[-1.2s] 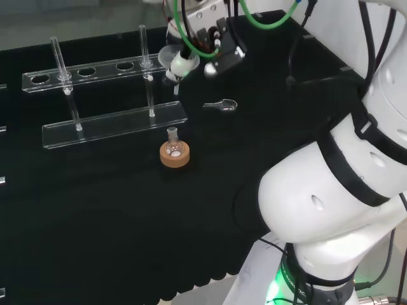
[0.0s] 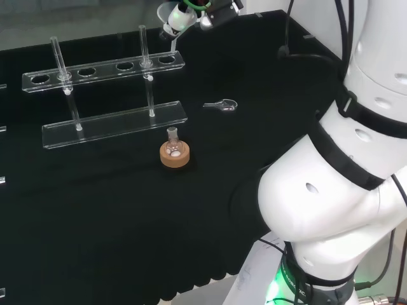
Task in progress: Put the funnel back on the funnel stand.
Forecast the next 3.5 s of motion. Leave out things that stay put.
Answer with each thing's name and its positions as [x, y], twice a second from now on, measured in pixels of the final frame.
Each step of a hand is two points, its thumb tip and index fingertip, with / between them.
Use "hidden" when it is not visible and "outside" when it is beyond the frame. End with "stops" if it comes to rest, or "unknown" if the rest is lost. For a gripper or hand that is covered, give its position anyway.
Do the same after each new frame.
translucent plastic funnel: [175, 23] [173, 25] [171, 31] [169, 41] [167, 51] [166, 57] stops
robot hand: [163, 36]/[170, 9] [162, 37]/[169, 10] [161, 41]/[167, 14] [159, 49]/[164, 21] [157, 57]/[161, 28] [157, 58]/[163, 29] [161, 48]/[173, 22] [164, 39]/[181, 17]

